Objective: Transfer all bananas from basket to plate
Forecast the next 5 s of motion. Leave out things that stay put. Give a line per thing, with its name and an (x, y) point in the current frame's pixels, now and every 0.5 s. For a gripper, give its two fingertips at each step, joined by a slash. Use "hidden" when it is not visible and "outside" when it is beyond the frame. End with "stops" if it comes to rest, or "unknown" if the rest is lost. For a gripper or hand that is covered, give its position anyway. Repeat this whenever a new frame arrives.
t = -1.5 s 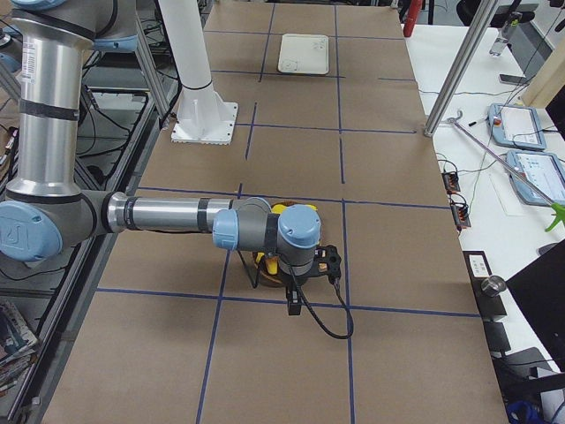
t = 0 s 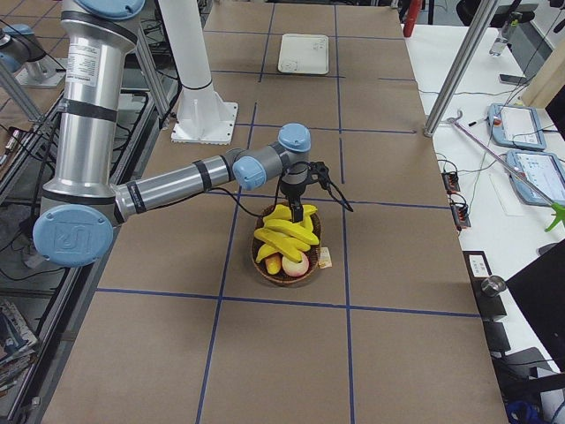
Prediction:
curved yellow banana: (290, 212) (290, 212) (290, 212) (290, 206) (289, 199) (290, 184) (294, 149) (299, 113) (301, 91) (300, 83) (299, 76)
robot's left gripper: outside outside outside outside outside outside outside outside (324, 16)/(322, 19) (317, 48)/(320, 49) (310, 65)/(314, 66)
robot's right gripper: (289, 200)/(296, 221) (283, 199)/(290, 219) (281, 202)/(287, 220) (283, 205)/(288, 219) (285, 207)/(288, 216) (283, 181)/(286, 190) (295, 134)/(297, 142) (295, 103)/(295, 112) (291, 87)/(291, 96) (291, 78)/(291, 87) (288, 74)/(288, 82)

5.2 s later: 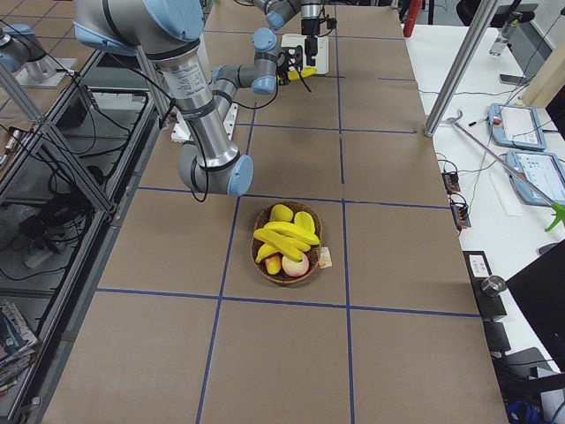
curved yellow banana: (298, 73) (298, 73) (299, 72) (301, 68) (303, 57) (305, 45) (306, 39) stops
robot's left gripper: (308, 68)/(312, 69) (303, 74)/(306, 76) (303, 77)/(304, 77) (306, 74)/(307, 74) (317, 57)/(320, 59) (318, 39)/(321, 41) (314, 34)/(316, 37) (313, 36)/(316, 39) (315, 27)/(321, 32) stops
robot's right gripper: (288, 73)/(288, 82) (288, 72)/(288, 80) (288, 71)/(289, 81) (288, 62)/(289, 83) (296, 70)/(295, 91) (308, 90)/(307, 109) (309, 98)/(308, 116) (308, 101)/(308, 119) (308, 112)/(309, 130) (294, 145)/(297, 165) (289, 182)/(287, 203)

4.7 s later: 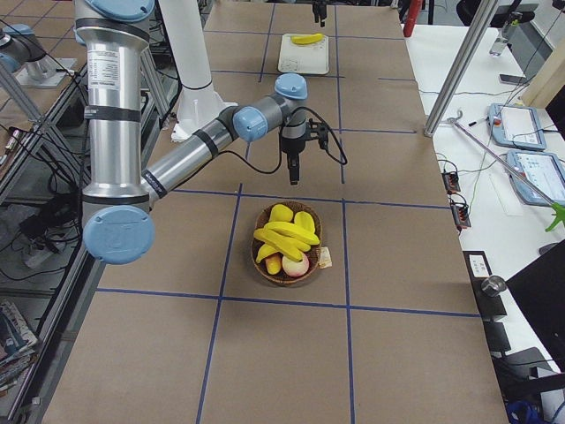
yellow banana: (279, 243) (279, 243) (279, 243) (279, 243) (279, 243) (279, 243) (280, 242) (285, 227) (294, 190) (304, 146) (311, 108)
robot's left gripper: (317, 24)/(322, 28) (317, 24)/(321, 27) (316, 23)/(321, 27) (316, 23)/(321, 27) (316, 23)/(321, 27) (316, 23)/(321, 27) (316, 23)/(321, 27) (316, 23)/(321, 27) (318, 24)/(321, 27) (323, 31)/(324, 32) (324, 47)/(328, 45)
robot's right gripper: (292, 164)/(294, 184) (291, 189)/(286, 209) (284, 207)/(274, 229) (275, 217)/(264, 236) (270, 225)/(259, 245) (268, 231)/(258, 249) (266, 235)/(260, 246) (267, 224)/(263, 233) (277, 179)/(274, 189) (297, 136)/(297, 146) (296, 105)/(295, 114)

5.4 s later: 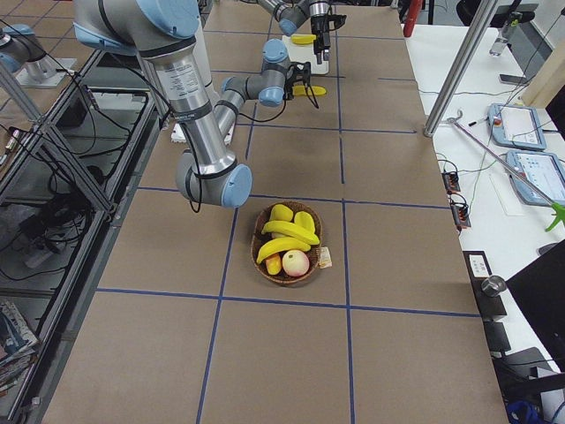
yellow banana: (306, 90) (305, 87) (303, 83) (302, 80) (305, 77) (309, 64) (311, 50) stops
robot's left gripper: (319, 67)/(325, 63) (311, 80)/(317, 77) (306, 86)/(311, 84) (307, 87)/(309, 86) (309, 85)/(312, 84) (318, 69)/(321, 69) (314, 54)/(318, 55) (315, 43)/(320, 44) (317, 41)/(321, 42) (316, 33)/(327, 34) (316, 25)/(326, 25)
robot's right gripper: (292, 89)/(291, 97) (289, 80)/(288, 88) (288, 78)/(287, 86) (288, 78)/(287, 87) (291, 68)/(289, 88) (300, 73)/(296, 93) (305, 83)/(300, 101) (306, 87)/(301, 105) (305, 88)/(300, 106) (305, 89)/(301, 107) (302, 108)/(300, 126)

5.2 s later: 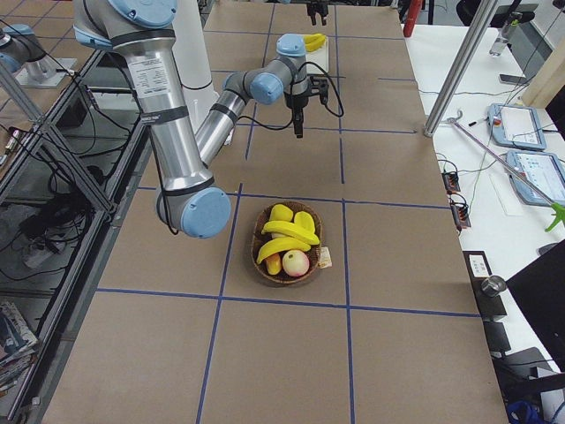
long yellow banana: (291, 231) (291, 231) (291, 231) (291, 231) (291, 230) (292, 229) (294, 212) (300, 173) (305, 134) (307, 105) (303, 96)
robot's left gripper: (314, 27)/(323, 28) (303, 42)/(309, 44) (301, 45)/(307, 47) (301, 45)/(308, 47) (302, 45)/(308, 47) (302, 46)/(308, 48) (302, 46)/(308, 48) (309, 48)/(315, 49) (313, 58)/(318, 58) (310, 68)/(318, 66) (303, 78)/(313, 76)
robot's right gripper: (299, 120)/(300, 138) (289, 158)/(292, 176) (285, 186)/(284, 207) (287, 208)/(284, 229) (282, 216)/(278, 236) (279, 225)/(277, 236) (282, 212)/(280, 220) (294, 174)/(293, 182) (298, 128)/(297, 135) (291, 97)/(291, 105) (285, 85)/(285, 93)

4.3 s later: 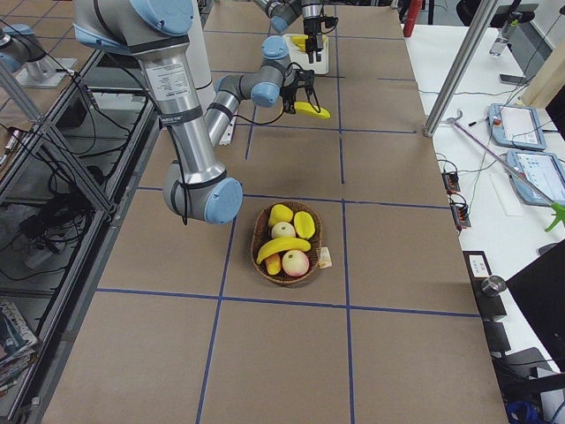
long yellow banana: (308, 109) (304, 99) (301, 90) (298, 82) (299, 81) (302, 77) (311, 66) (315, 56) (313, 48) (312, 50) (312, 52)
robot's left gripper: (311, 65)/(318, 64) (306, 74)/(316, 71) (298, 85)/(308, 83) (298, 91)/(305, 90) (300, 91)/(303, 90) (303, 87)/(307, 86) (318, 76)/(323, 76) (317, 63)/(322, 65) (319, 45)/(324, 47) stops
robot's right gripper: (294, 106)/(293, 114) (287, 89)/(286, 97) (284, 81)/(283, 89) (283, 80)/(283, 88) (283, 79)/(283, 88) (285, 70)/(284, 90) (296, 81)/(293, 100) (308, 97)/(304, 115) (309, 103)/(306, 121) stops

